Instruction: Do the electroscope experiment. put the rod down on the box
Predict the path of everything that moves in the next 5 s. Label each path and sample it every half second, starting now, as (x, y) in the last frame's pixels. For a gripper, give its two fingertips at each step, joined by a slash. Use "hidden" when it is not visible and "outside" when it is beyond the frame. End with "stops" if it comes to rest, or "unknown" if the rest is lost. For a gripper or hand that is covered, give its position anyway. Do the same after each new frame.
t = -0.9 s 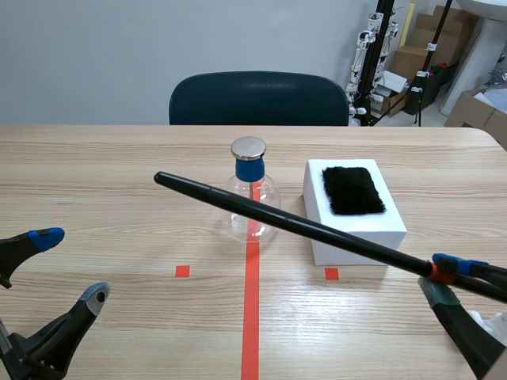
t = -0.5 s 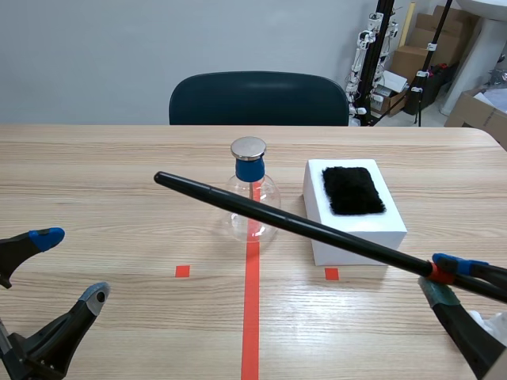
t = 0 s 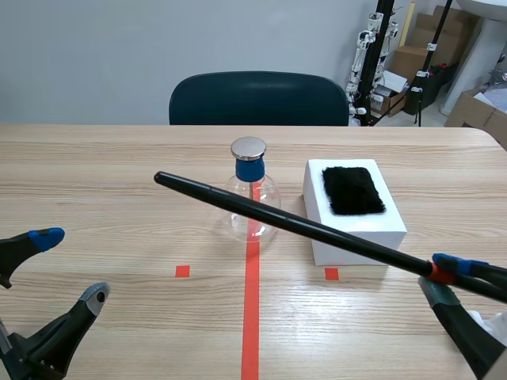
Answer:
black rod with red tape band: (375, 251) (426, 195) (493, 131) (505, 176) (496, 217) (470, 240) (452, 260) (444, 267) stops
robot's right gripper: (427, 281)/(435, 269) (464, 239)/(475, 229) outside outside (504, 238)/outside (471, 255)/(479, 255) (454, 274)/(463, 273) (443, 278)/(468, 277) (426, 268)/(489, 266) (433, 223)/(505, 206) (448, 195)/outside

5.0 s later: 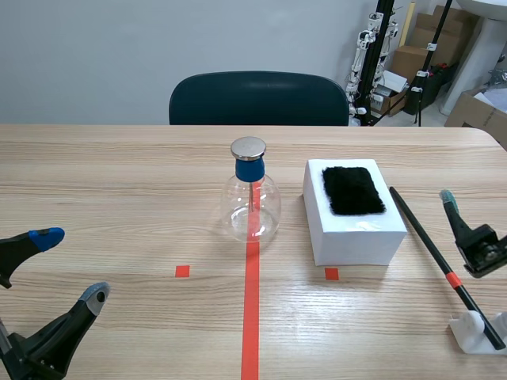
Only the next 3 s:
robot's right gripper: (448, 195)/outside (433, 225)/outside stops

